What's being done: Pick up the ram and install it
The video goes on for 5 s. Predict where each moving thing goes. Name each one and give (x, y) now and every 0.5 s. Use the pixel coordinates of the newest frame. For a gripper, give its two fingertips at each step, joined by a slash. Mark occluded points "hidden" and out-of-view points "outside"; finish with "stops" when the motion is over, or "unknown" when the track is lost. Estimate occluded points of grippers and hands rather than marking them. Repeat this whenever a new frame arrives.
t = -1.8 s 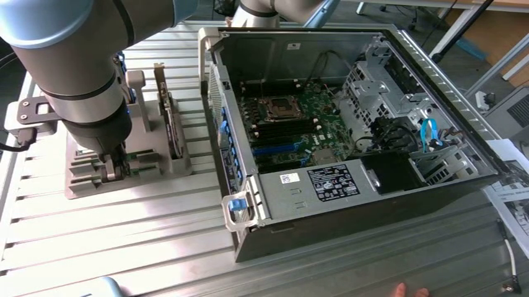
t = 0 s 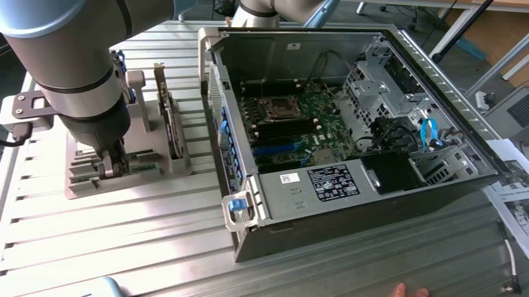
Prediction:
green RAM stick: (114, 172) (113, 171) (112, 169) (111, 167) (109, 165) (108, 162) (107, 160) (106, 159) (105, 158) (103, 155) (101, 152)
black robot gripper: (122, 172)/(122, 168) (122, 170)/(121, 166) (120, 167)/(119, 164) (119, 165)/(118, 162) (118, 163)/(117, 160) (117, 161)/(116, 157) (116, 158)/(115, 155) (115, 158)/(114, 154) (114, 156)/(113, 152) (112, 153)/(111, 150) (110, 149)/(110, 146)

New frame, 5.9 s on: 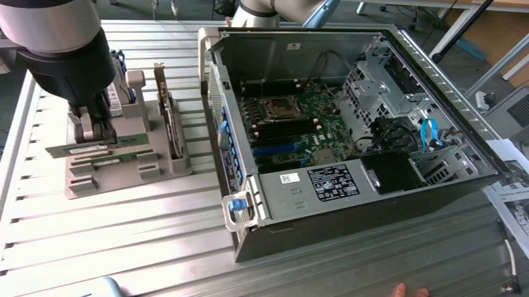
green RAM stick: (98, 146) (95, 141) (92, 137) (90, 132) (87, 128) (85, 123) (82, 118) (81, 116) (79, 114) (78, 112) (77, 110)
black robot gripper: (107, 144)/(107, 140) (105, 139)/(105, 136) (103, 134)/(102, 131) (101, 130)/(100, 127) (99, 125)/(98, 122) (96, 120)/(95, 117) (93, 115)/(93, 111) (93, 113)/(92, 109) (92, 111)/(91, 107) (91, 109)/(90, 105) (90, 107)/(89, 104)

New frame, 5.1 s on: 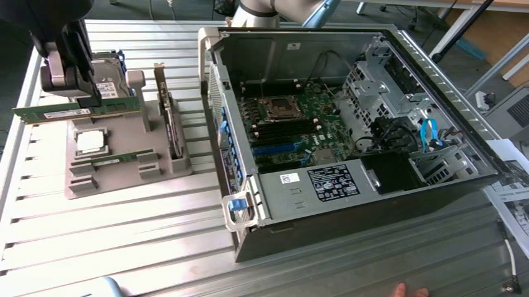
green RAM stick: (77, 110) (80, 109) (83, 108) (87, 106) (97, 106) (108, 105) (119, 104) (131, 103) (144, 102) (158, 101) (172, 100)
black robot gripper: (90, 106)/(89, 103) (93, 105)/(93, 102) (97, 104)/(96, 101) (100, 103)/(99, 100) (111, 102)/(110, 99) (121, 101)/(121, 98) (132, 100)/(131, 97) (144, 100)/(143, 96) (157, 99)/(156, 96) (171, 98)/(171, 95) (185, 97)/(184, 94)

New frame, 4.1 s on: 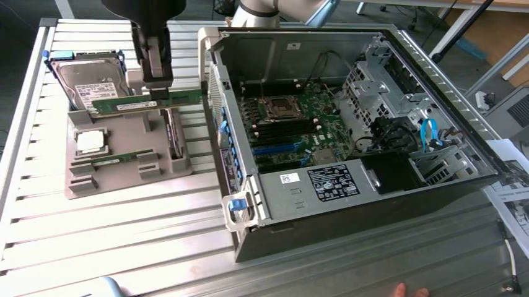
green RAM stick: (147, 102) (161, 101) (174, 100) (186, 99) (198, 98) (209, 97) (220, 96) (231, 96) (242, 95) (253, 95) (267, 93)
black robot gripper: (160, 99)/(159, 96) (174, 98)/(173, 95) (187, 97)/(187, 94) (199, 97)/(198, 93) (211, 96)/(210, 92) (222, 95)/(221, 91) (234, 94)/(233, 91) (244, 93)/(243, 90) (254, 93)/(253, 89) (266, 91)/(265, 88) (279, 90)/(278, 87)

